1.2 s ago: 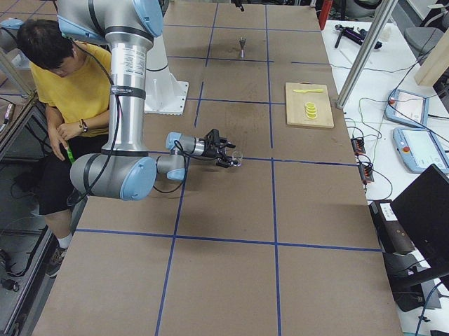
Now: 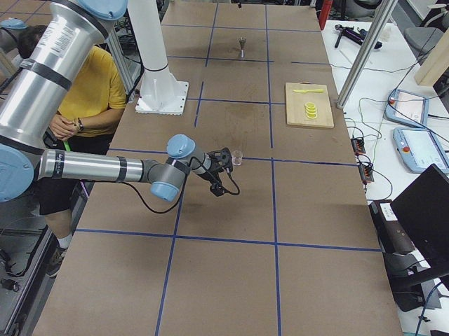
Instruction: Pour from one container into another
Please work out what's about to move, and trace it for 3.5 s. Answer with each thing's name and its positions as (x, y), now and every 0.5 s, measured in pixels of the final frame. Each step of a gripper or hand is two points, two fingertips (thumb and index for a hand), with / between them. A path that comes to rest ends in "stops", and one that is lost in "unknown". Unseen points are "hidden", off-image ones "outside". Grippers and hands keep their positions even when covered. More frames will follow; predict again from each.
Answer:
human hand on the left: (73, 125)/(73, 134) (76, 126)/(77, 134) (80, 126)/(81, 135) (83, 126)/(84, 135) outside outside outside outside
human hand with wristwatch on the right: (60, 132)/(59, 138) (64, 134)/(63, 141) (68, 135)/(68, 145) (72, 138)/(73, 148) (81, 142)/(83, 151) (91, 147)/(93, 155) (95, 150)/(97, 157) (94, 150)/(97, 158)
robot's left gripper: (245, 6)/(239, 12) (251, 1)/(248, 6) outside outside outside/(244, 2) outside/(245, 1) outside/(250, 1) outside/(251, 1)
robot's right gripper: (223, 172)/(225, 192) (235, 185)/(240, 209) (234, 196)/(239, 221) (228, 203)/(232, 227) (231, 195)/(236, 218) (234, 188)/(239, 210) (234, 191)/(238, 214) (236, 192)/(240, 215)

